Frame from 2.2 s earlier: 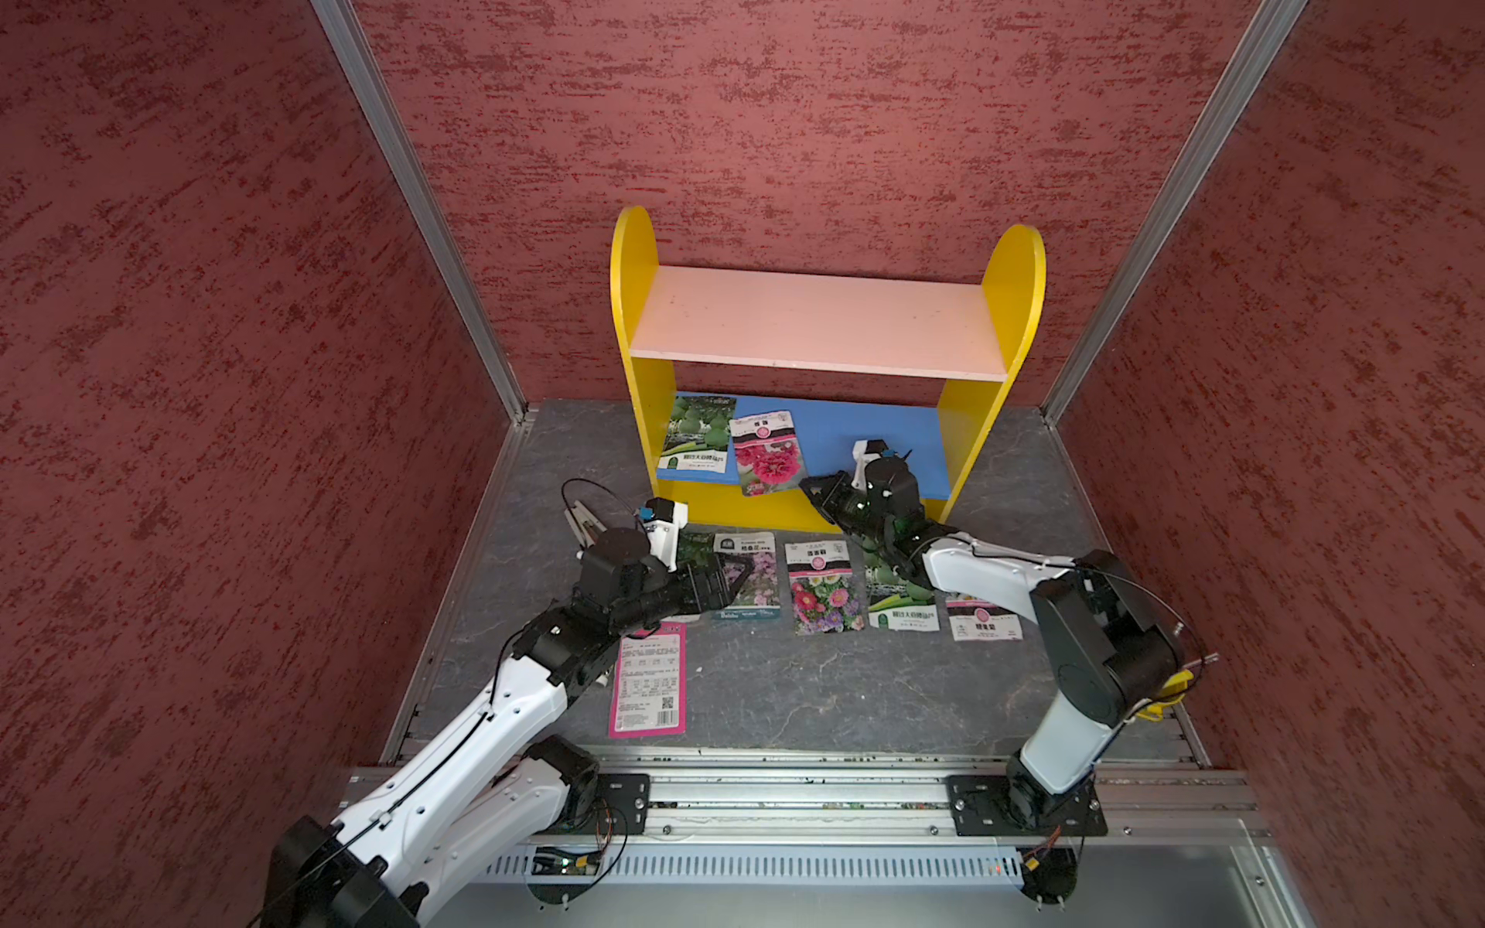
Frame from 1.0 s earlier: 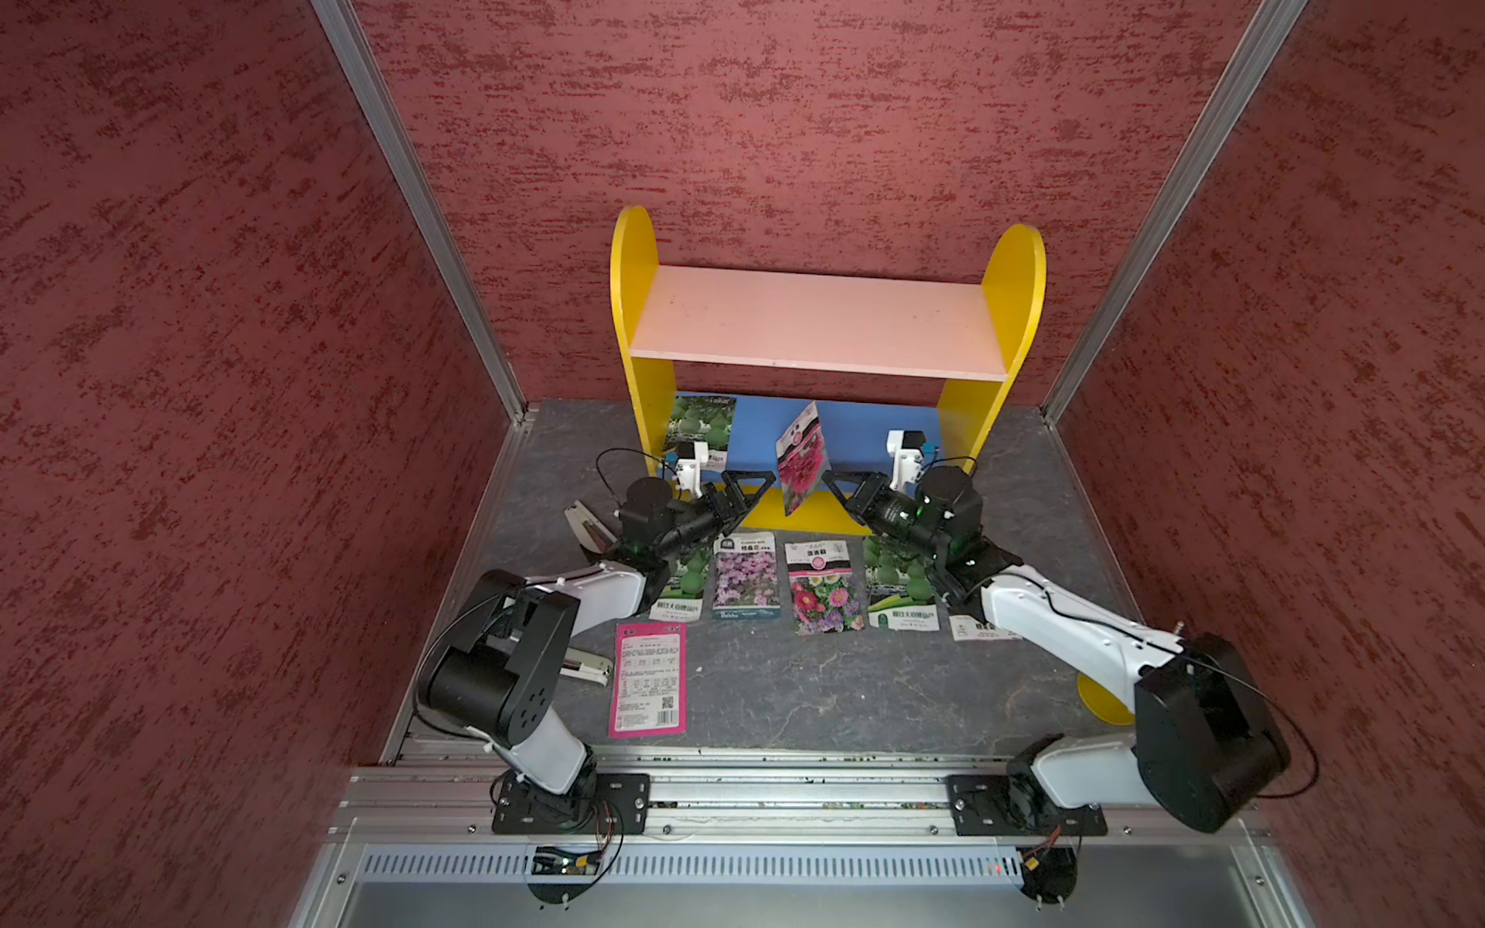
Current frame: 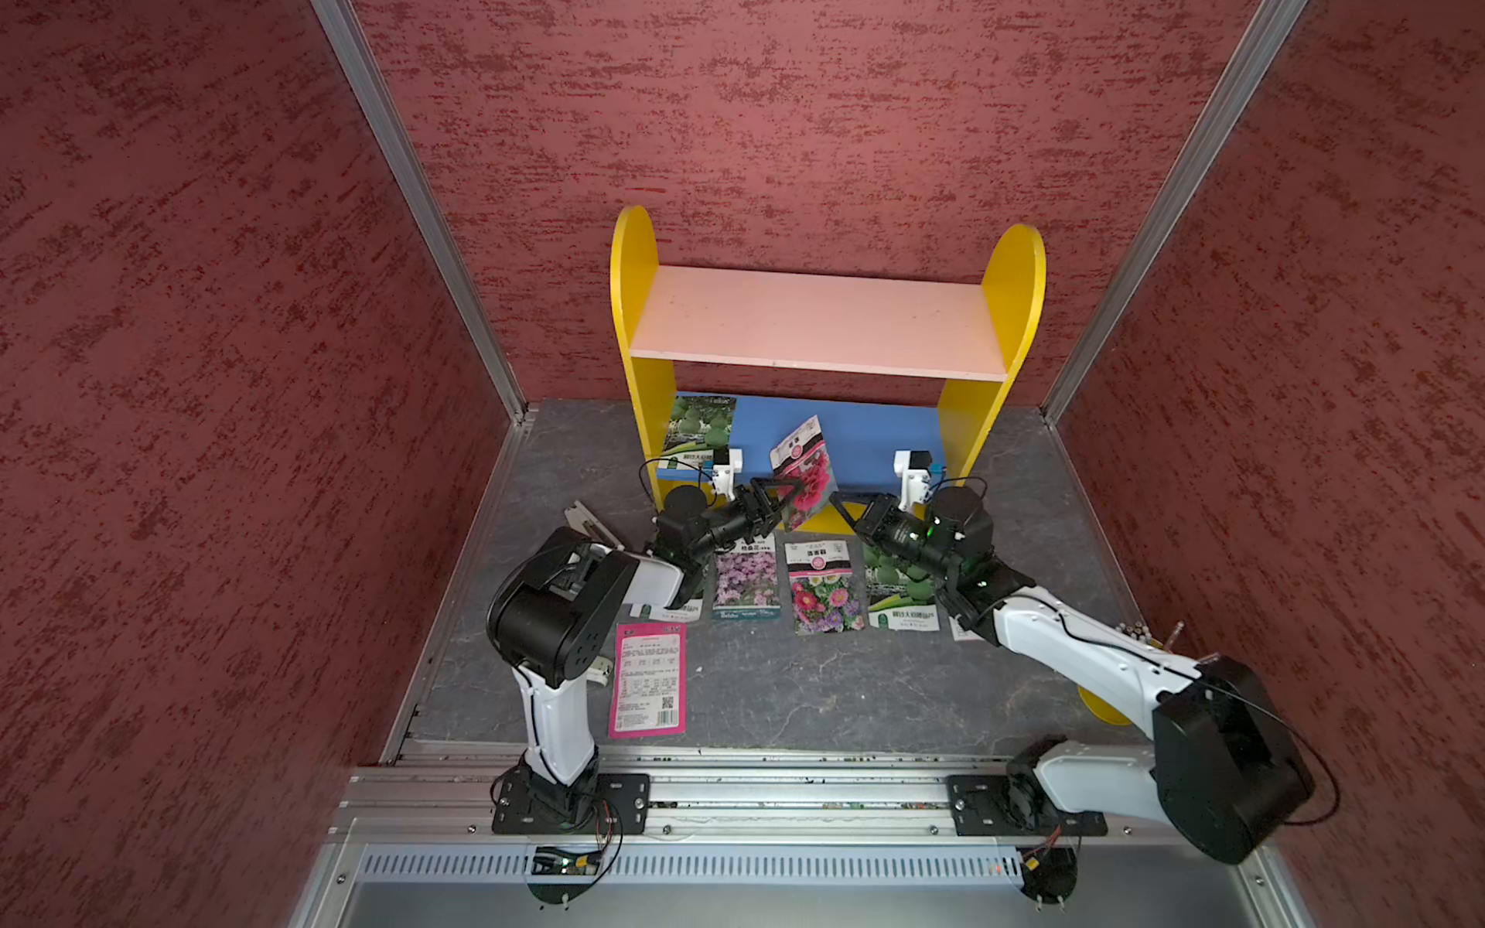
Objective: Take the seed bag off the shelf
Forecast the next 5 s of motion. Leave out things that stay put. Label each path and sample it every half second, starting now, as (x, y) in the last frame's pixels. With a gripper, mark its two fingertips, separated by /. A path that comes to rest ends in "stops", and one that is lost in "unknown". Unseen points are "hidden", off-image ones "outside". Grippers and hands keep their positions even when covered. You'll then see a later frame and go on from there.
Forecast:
pink flower seed bag: (803, 471) (812, 473) (828, 476) (837, 502) (835, 521) (831, 526) (836, 562) (816, 626) (778, 662) (751, 675) (739, 683)
robot's left gripper: (795, 498)/(801, 484) (798, 485)/(798, 485) (809, 485)/(809, 484) (814, 518)/(815, 518) (810, 536)/(811, 536) (805, 539)/(812, 539) (741, 542)/(775, 544) (696, 569)/(738, 573) (681, 574)/(725, 575) stops
robot's right gripper: (834, 495)/(834, 495) (843, 507)/(844, 508) (846, 520)/(868, 531) (849, 550)/(869, 552) (855, 543)/(866, 544) (858, 539)/(858, 539) (860, 564)/(861, 564) (837, 633)/(837, 633) (784, 674)/(785, 674) (764, 682)/(765, 682) (764, 688)/(764, 688)

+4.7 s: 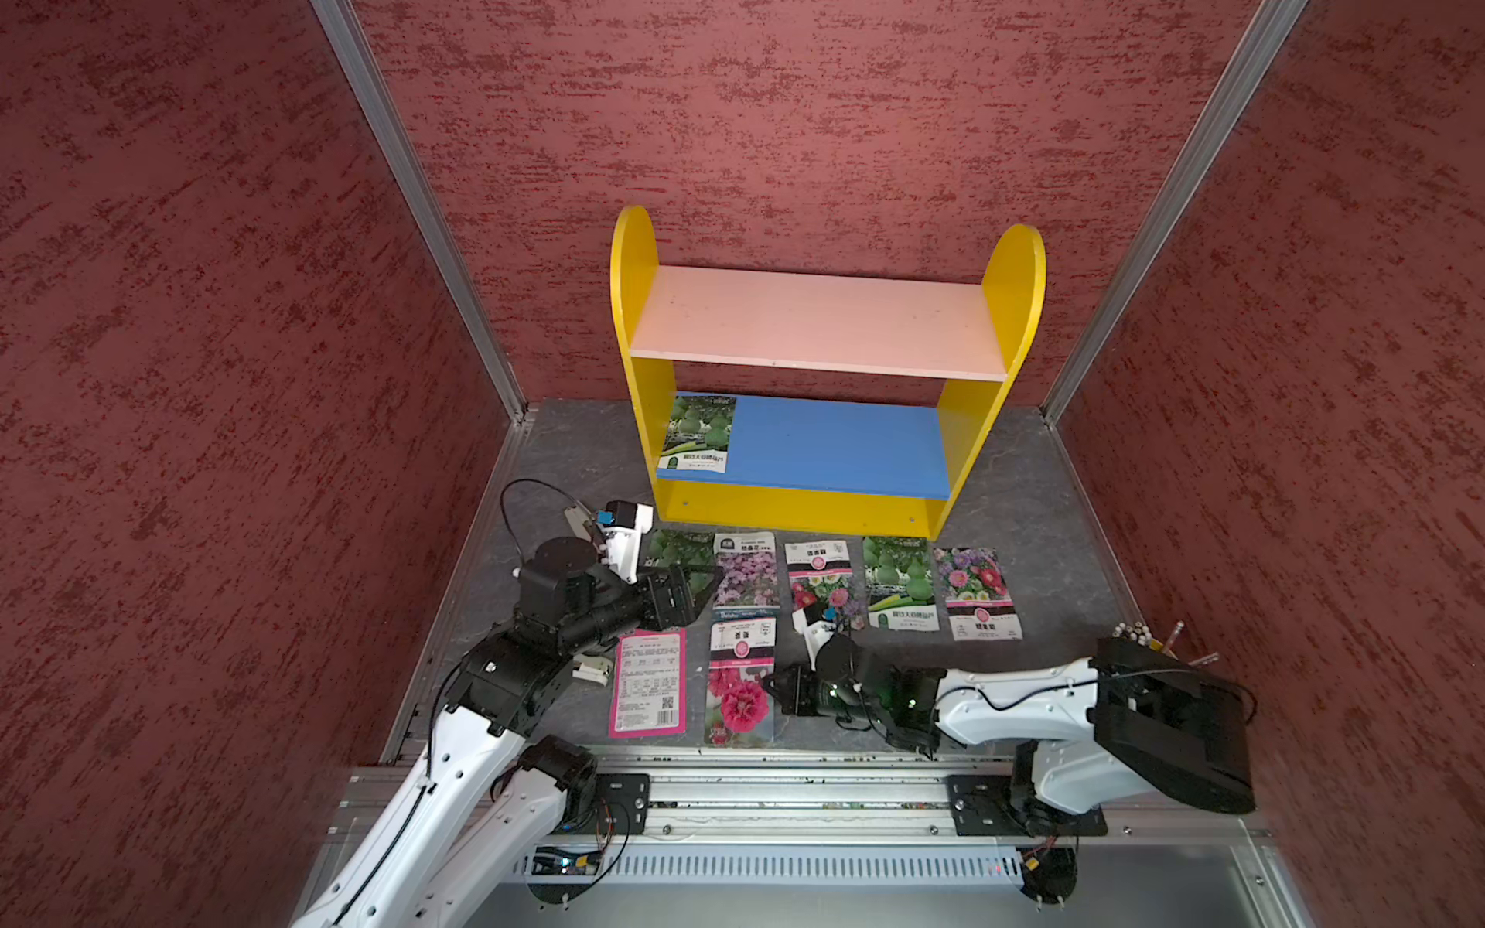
green vegetable seed bag: (698, 432) (698, 432) (698, 432) (698, 432) (698, 432) (698, 432) (698, 432) (699, 432) (705, 436) (725, 445) (745, 454)
robot's left gripper: (679, 573)/(722, 573) (679, 573)/(722, 573) (679, 573)/(722, 573) (679, 572)/(722, 572) (685, 542)/(733, 538) (708, 478)/(764, 483) (696, 431)/(751, 436) (689, 421)/(742, 428) (679, 415)/(732, 422) (688, 431)/(740, 436) (727, 445)/(779, 452)
robot's right gripper: (764, 684)/(764, 684) (764, 689)/(764, 689) (763, 689)/(774, 690) (770, 680)/(794, 678) (753, 689)/(794, 659) (793, 668)/(837, 635) (810, 660)/(858, 630) (812, 660)/(861, 631) stops

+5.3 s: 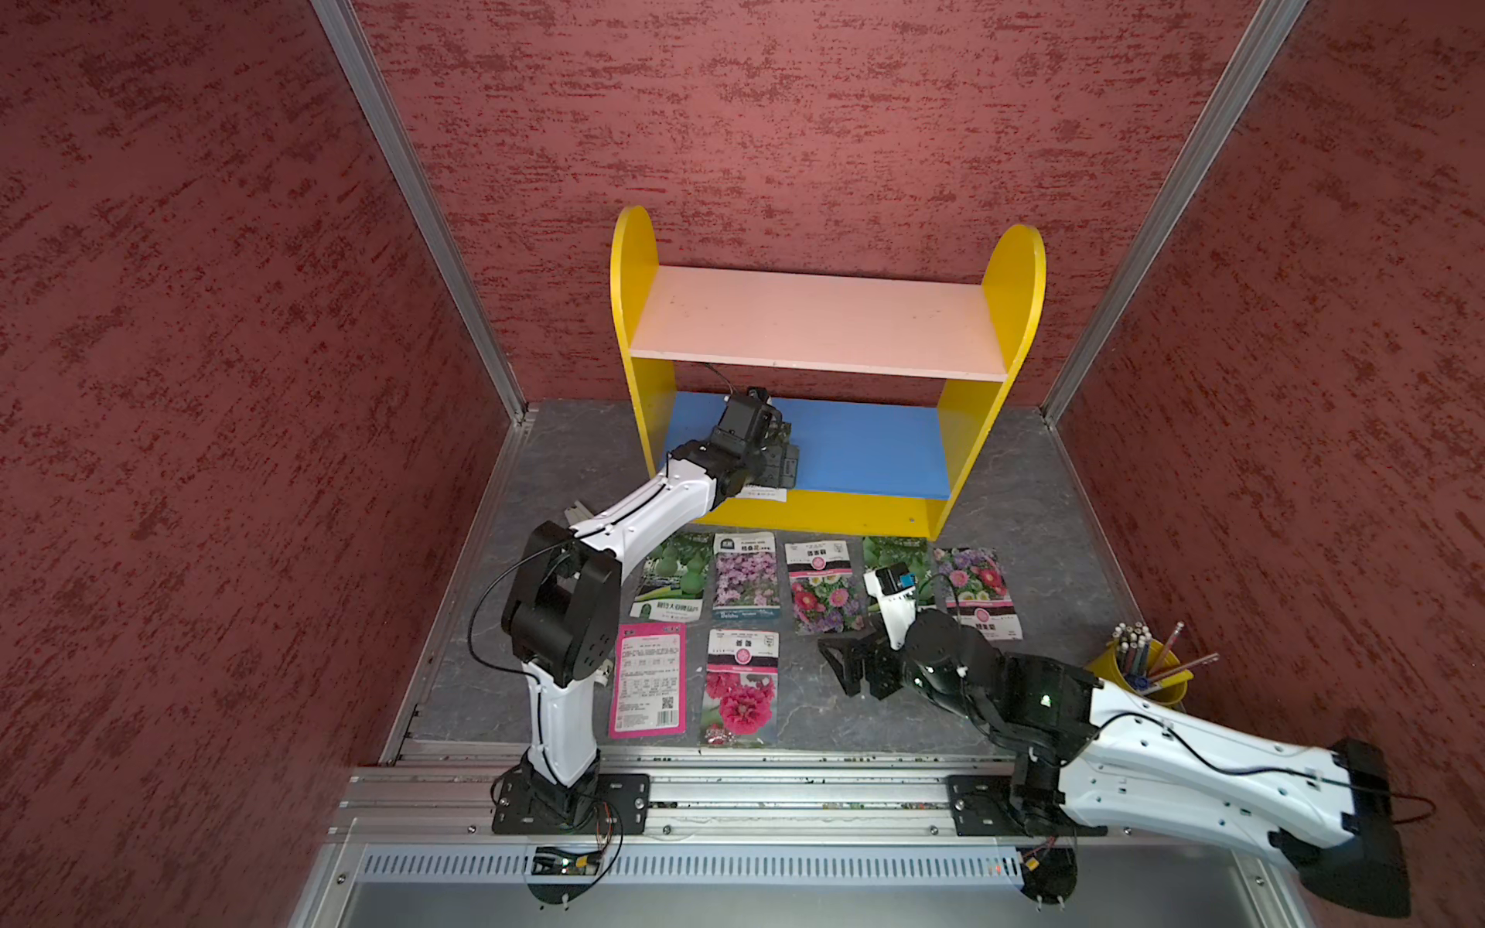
green vegetable seed bag: (756, 459) (755, 461) (754, 462) (754, 462) (754, 462) (752, 454) (772, 451) (794, 470) (799, 484) (800, 495) (801, 506)
robot's left gripper: (740, 456)/(793, 463) (734, 455)/(787, 460) (717, 463)/(772, 469) (699, 535)/(750, 538) (691, 550)/(741, 550) (690, 552)/(740, 552) (693, 548)/(738, 544) (727, 540)/(757, 526) (757, 509)/(772, 495) (770, 500)/(774, 495) (776, 505)/(776, 505)
robot's right gripper: (820, 644)/(870, 620) (818, 618)/(867, 602) (801, 560)/(839, 566) (767, 516)/(790, 532) (764, 493)/(780, 509) (772, 482)/(776, 487) (789, 480)/(789, 481) (817, 509)/(817, 510) (823, 534)/(823, 534) (825, 535)/(826, 535) (830, 545)/(838, 548)

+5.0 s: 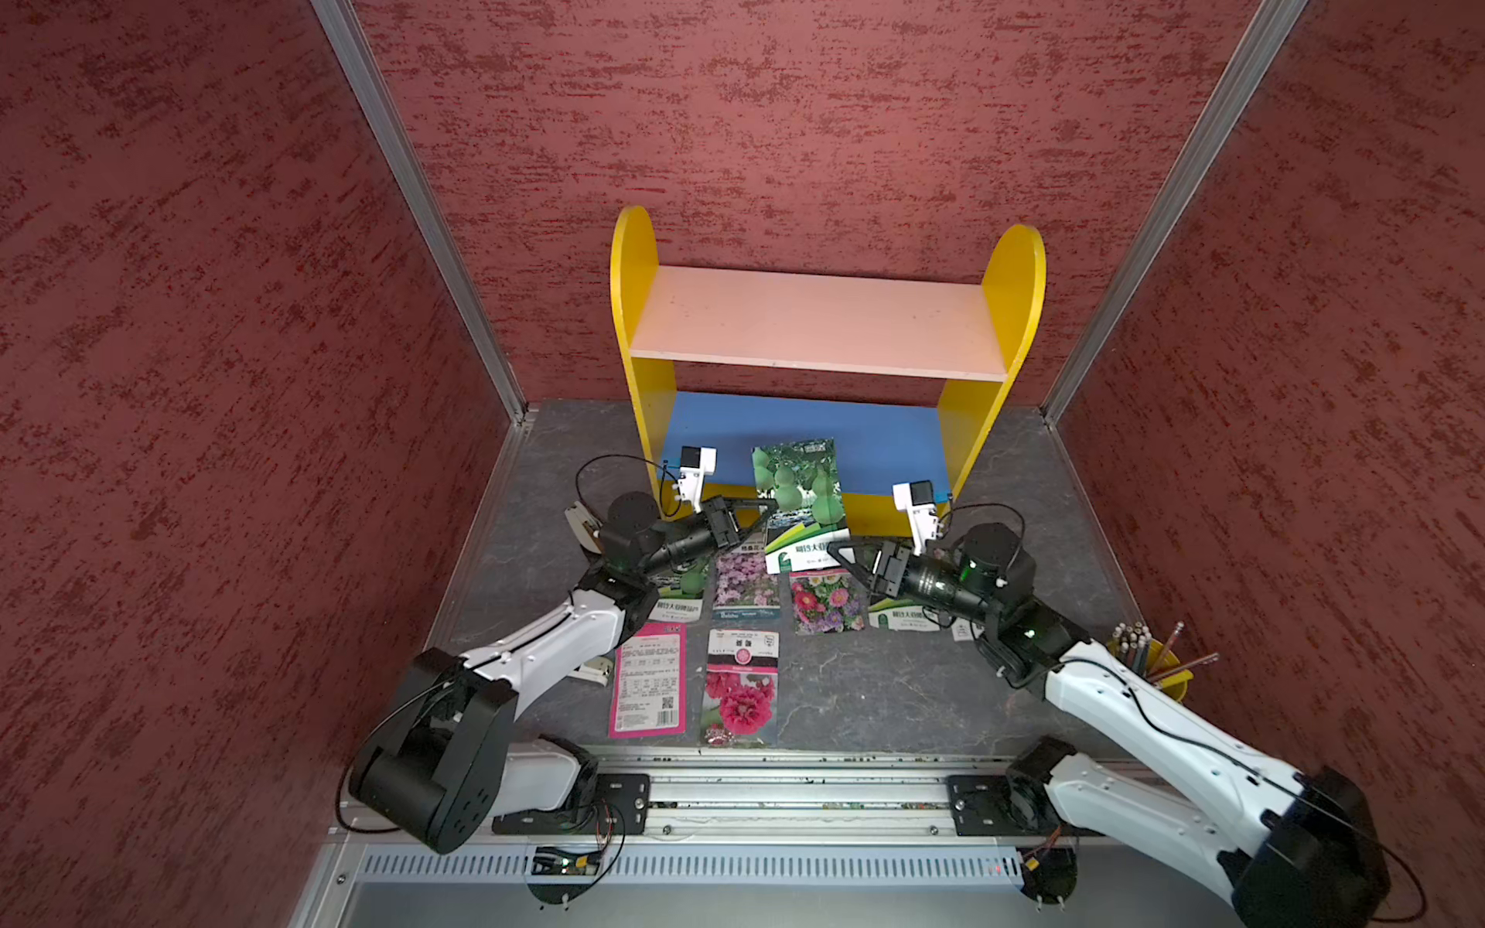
green vegetable seed bag: (801, 506) (826, 571) (847, 647) (845, 673) (846, 687) stops
robot's left gripper: (776, 505)/(776, 505) (807, 566)/(807, 566) (832, 636)/(833, 636) (824, 670)/(824, 670) (827, 685)/(828, 685) (816, 687)/(829, 680) (798, 683)/(832, 666) (791, 640)/(842, 627) (741, 572)/(795, 571) (648, 525)/(705, 518) (588, 542)/(640, 523)
robot's right gripper: (830, 545)/(838, 548) (863, 589)/(898, 578) (890, 640)/(927, 616) (890, 644)/(928, 620) (895, 647)/(933, 623) (896, 650)/(935, 626) (898, 654)/(937, 631) (889, 656)/(926, 634) (872, 630)/(911, 610) (866, 571)/(915, 554) (883, 524)/(940, 509)

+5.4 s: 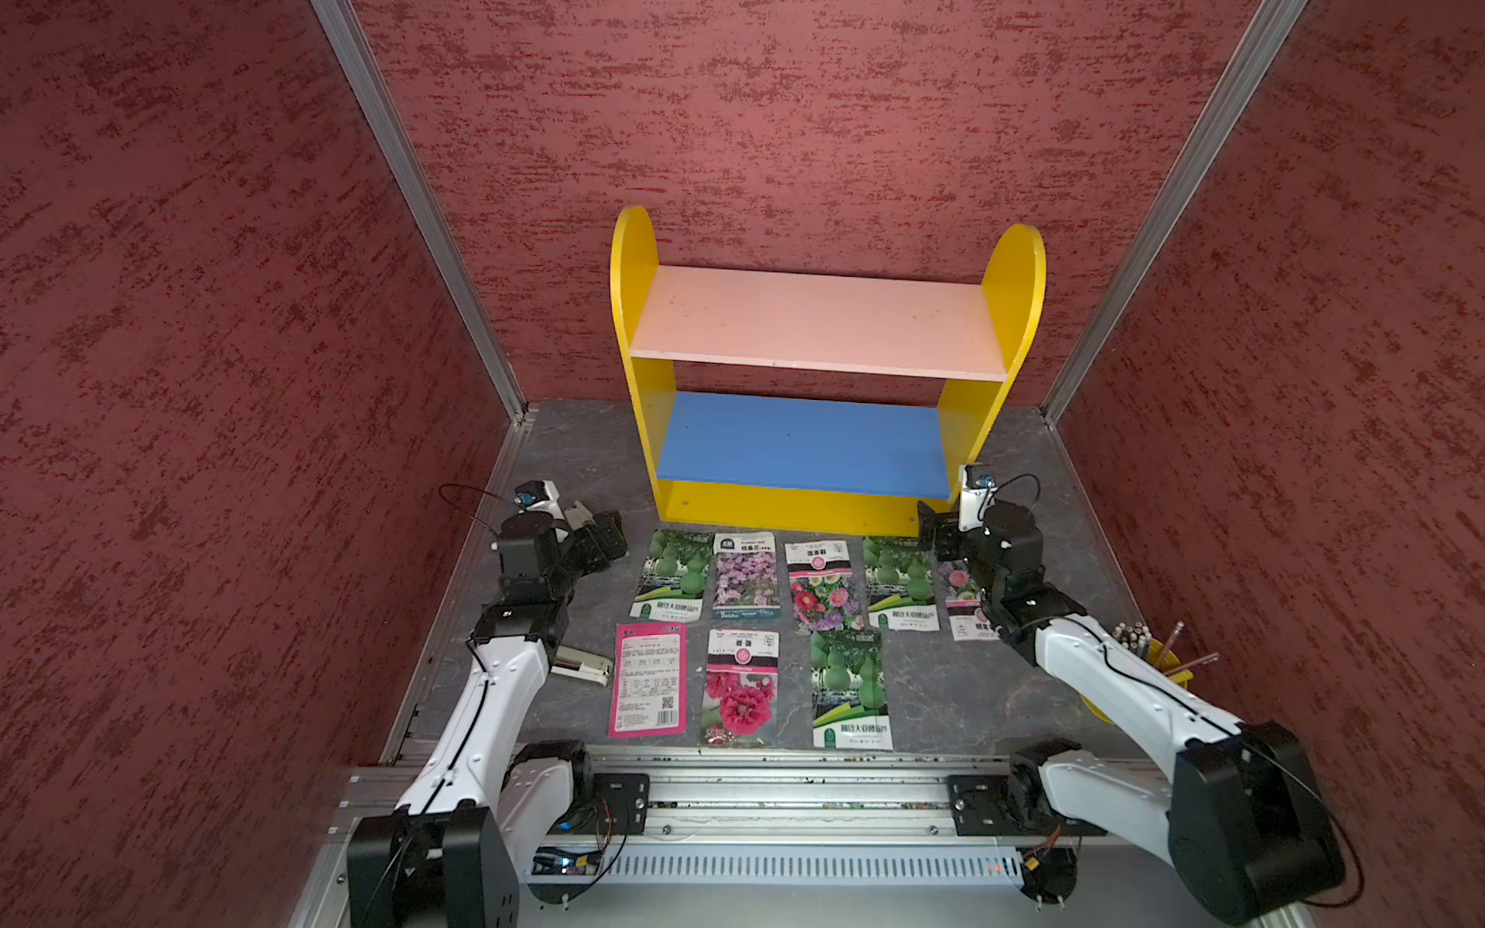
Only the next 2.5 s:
robot's left gripper: (566, 535)/(617, 515) (554, 536)/(607, 519) (552, 534)/(604, 522) (562, 525)/(612, 519) (591, 511)/(643, 513) (590, 512)/(642, 514)

